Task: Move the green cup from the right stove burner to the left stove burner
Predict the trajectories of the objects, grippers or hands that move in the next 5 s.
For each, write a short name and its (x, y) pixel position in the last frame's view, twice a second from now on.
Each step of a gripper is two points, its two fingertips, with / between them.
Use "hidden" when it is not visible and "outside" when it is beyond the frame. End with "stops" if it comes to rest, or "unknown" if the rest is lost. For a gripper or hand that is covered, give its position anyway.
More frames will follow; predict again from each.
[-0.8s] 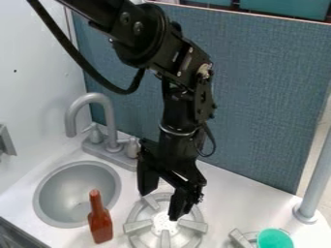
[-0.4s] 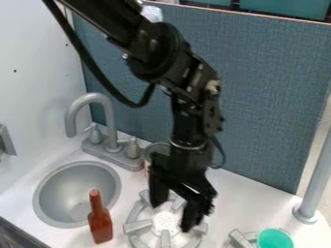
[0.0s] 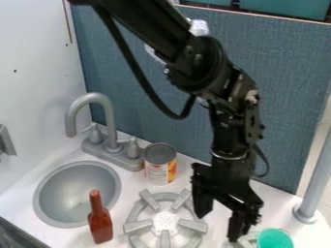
green cup: (275, 243) (275, 243) (275, 243) (272, 244) (259, 237) (220, 216) (175, 195) (169, 200) (163, 205) (164, 205) (165, 206)
black robot gripper: (201, 216)/(233, 241) (226, 224)/(259, 246) (235, 227)/(269, 246) (243, 237)/(262, 246) (236, 229)/(246, 233) (198, 206)/(207, 208) (155, 189)/(164, 190) (150, 195)/(159, 195) (145, 200)/(155, 199) (146, 202)/(156, 200) (147, 203)/(157, 201)

